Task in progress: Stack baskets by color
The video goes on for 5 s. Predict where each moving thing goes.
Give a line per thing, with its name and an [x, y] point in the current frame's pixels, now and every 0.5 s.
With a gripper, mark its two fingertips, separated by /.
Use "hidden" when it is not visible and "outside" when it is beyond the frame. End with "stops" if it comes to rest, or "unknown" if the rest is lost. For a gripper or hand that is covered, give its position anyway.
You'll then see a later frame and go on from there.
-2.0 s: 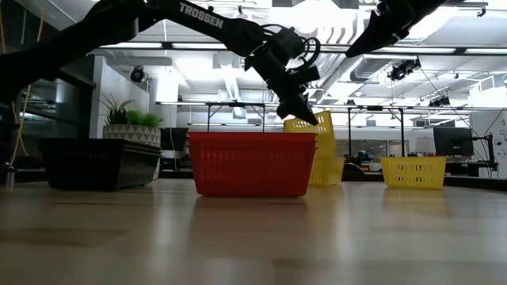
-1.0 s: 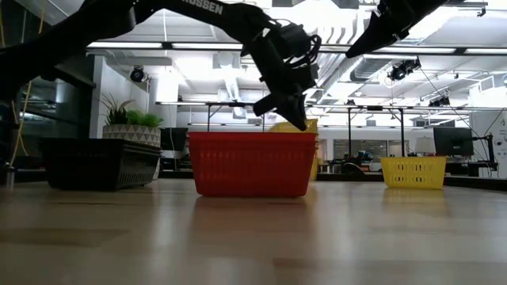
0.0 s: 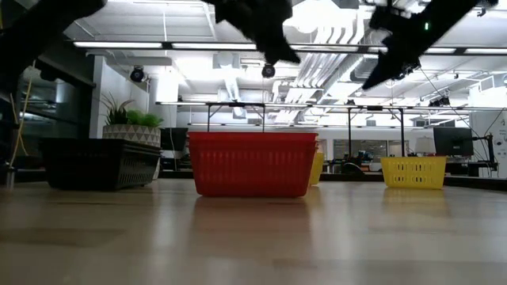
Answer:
yellow plastic basket: [414, 172] [414, 172] [414, 172] [414, 172] [414, 172] [414, 171] [414, 170] [364, 103] [321, 114] [288, 125] [296, 134]
robot's left gripper: [297, 65]/[297, 63] [300, 15]/[300, 15] outside [224, 8]/[224, 8] [222, 10]/[222, 10] [222, 11]/[222, 11] [222, 11]/[222, 11] [222, 11]/[222, 11] [221, 5]/[221, 5] stops
robot's right gripper: [364, 88]/[364, 88] [372, 102]/[372, 102] [365, 95]/[366, 95] [382, 85]/[391, 86] [435, 139]/[450, 138] [437, 164]/[453, 163] [426, 156]/[427, 156] [371, 90]/[371, 90] [295, 101]/[295, 101] [265, 113]/[265, 113] [269, 115]/[269, 115]

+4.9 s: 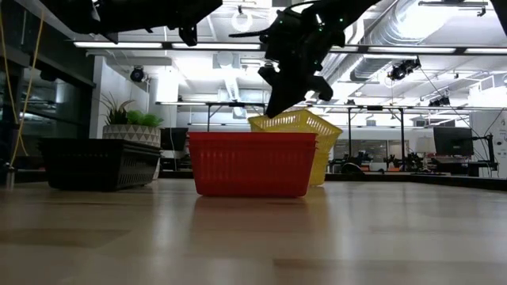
yellow plastic basket: [294, 167] [300, 168] [309, 167] [312, 167] [312, 167] [315, 167] [320, 167] stops
yellow plastic basket: [294, 171] [300, 172] [309, 172] [312, 172] [312, 172] [315, 172] [320, 171] stops
yellow plastic basket: [295, 133] [301, 138] [308, 156] [311, 163] [311, 163] [314, 163] [320, 164] stops
robot's left gripper: [221, 1]/[221, 1] [221, 1]/[221, 1] outside outside outside outside [221, 3]/[221, 3] [208, 13]/[208, 13] [177, 3]/[177, 3] [151, 32]/[151, 32] [131, 34]/[131, 34]
robot's right gripper: [270, 116]/[270, 116] [276, 119]/[276, 119] [280, 130]/[279, 129] [285, 128]/[278, 128] [312, 140]/[312, 141] [328, 158]/[328, 158] [326, 123]/[326, 123] [328, 82]/[328, 82] [326, 52]/[326, 52] stops

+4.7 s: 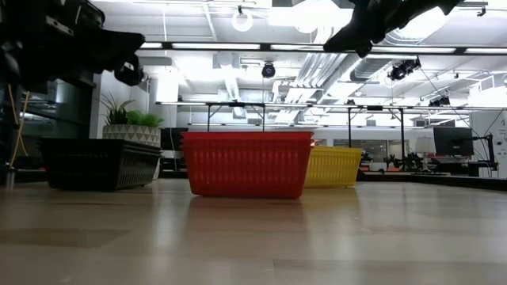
robot's left gripper: [144, 39]/[144, 39] [125, 36]/[125, 36] [120, 52]/[120, 52] [129, 57]/[129, 57] [122, 54]/[122, 54] stops
robot's right gripper: [325, 49]/[325, 49] [325, 49]/[325, 49] [325, 49]/[325, 49] [325, 49]/[325, 49] [325, 49]/[325, 49] [324, 48]/[324, 48] [326, 46]/[326, 46] [352, 63]/[352, 63] [374, 84]/[374, 84] [389, 95]/[389, 95] [391, 88]/[391, 88]

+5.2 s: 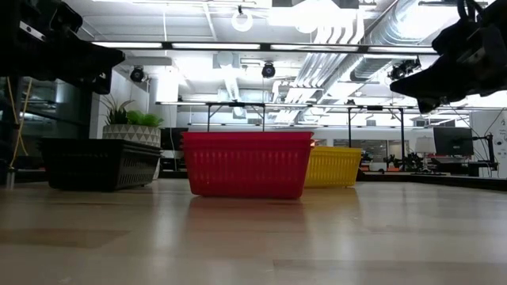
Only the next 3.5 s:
robot's right gripper: [391, 88]/[391, 88] [393, 70]/[393, 70] [393, 76]/[393, 76] stops

